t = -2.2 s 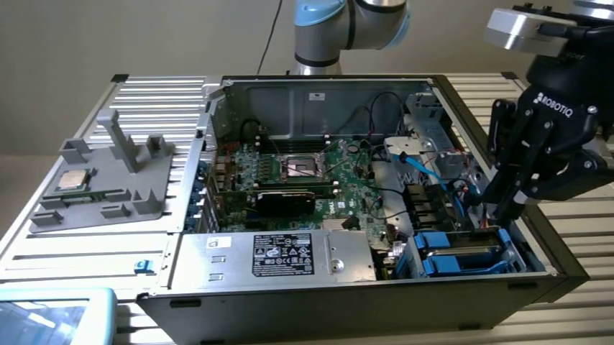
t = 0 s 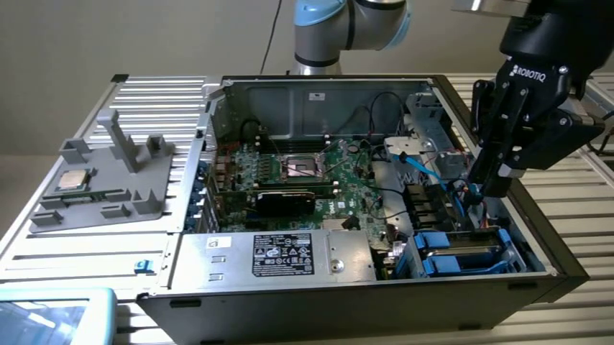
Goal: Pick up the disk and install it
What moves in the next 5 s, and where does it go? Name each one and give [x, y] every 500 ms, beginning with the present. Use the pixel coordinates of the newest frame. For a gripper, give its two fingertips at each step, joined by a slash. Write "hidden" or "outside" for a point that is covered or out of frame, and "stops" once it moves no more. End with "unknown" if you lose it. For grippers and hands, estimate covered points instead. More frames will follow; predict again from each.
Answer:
gripper: [481, 181]/[493, 192] [481, 181]/[493, 192] [480, 182]/[492, 193] [477, 182]/[488, 193] [473, 180]/[483, 192] [470, 182]/[480, 194] [470, 183]/[479, 195] [467, 186]/[477, 198] stops

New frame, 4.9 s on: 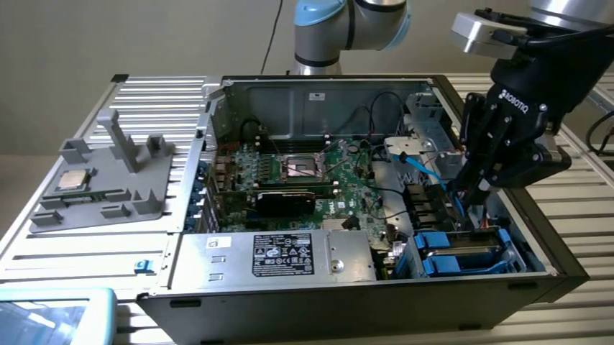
gripper: [465, 187]/[474, 199] [464, 187]/[473, 200] [464, 188]/[473, 201] [463, 188]/[471, 200] [466, 192]/[468, 196] [466, 192]/[468, 196] [466, 192]/[468, 196] [466, 192]/[468, 196] [466, 192]/[468, 196] [463, 193]/[465, 196] [457, 195]/[460, 198]

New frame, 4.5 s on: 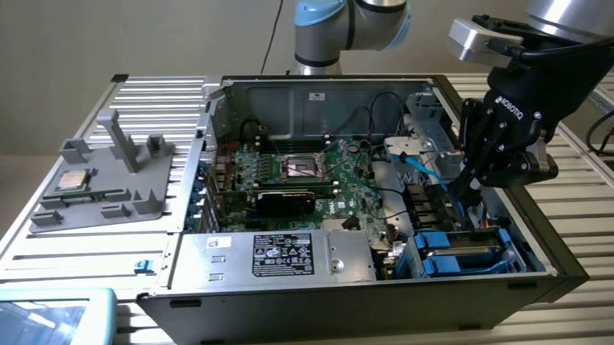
black connector with blue cable: [468, 197] [466, 198] [463, 199] [464, 201] [465, 205] [465, 211] [464, 215] [463, 217] [464, 219] stops
gripper: [463, 193]/[465, 196] [457, 195]/[460, 198] [458, 196]/[460, 200] [459, 198]/[461, 201] [461, 203]/[463, 207] [462, 209]/[464, 212] [460, 211]/[462, 215] [459, 214]/[462, 218] [461, 215]/[464, 218] stops

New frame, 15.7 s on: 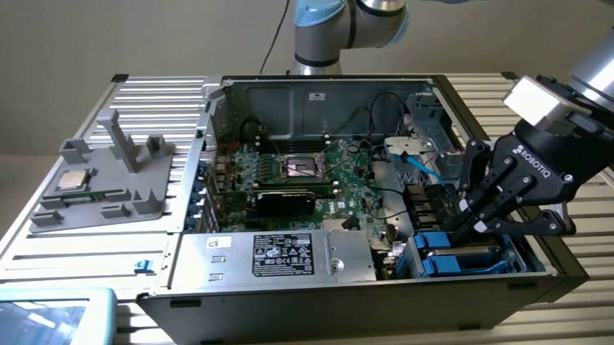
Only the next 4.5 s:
gripper: [459, 229]/[462, 233] [459, 228]/[462, 232] [459, 228]/[462, 232] [460, 228]/[463, 232] [460, 229]/[463, 232] [458, 226]/[465, 235] [462, 221]/[469, 230] [469, 212]/[477, 221] [471, 198]/[480, 208] [471, 191]/[480, 200]

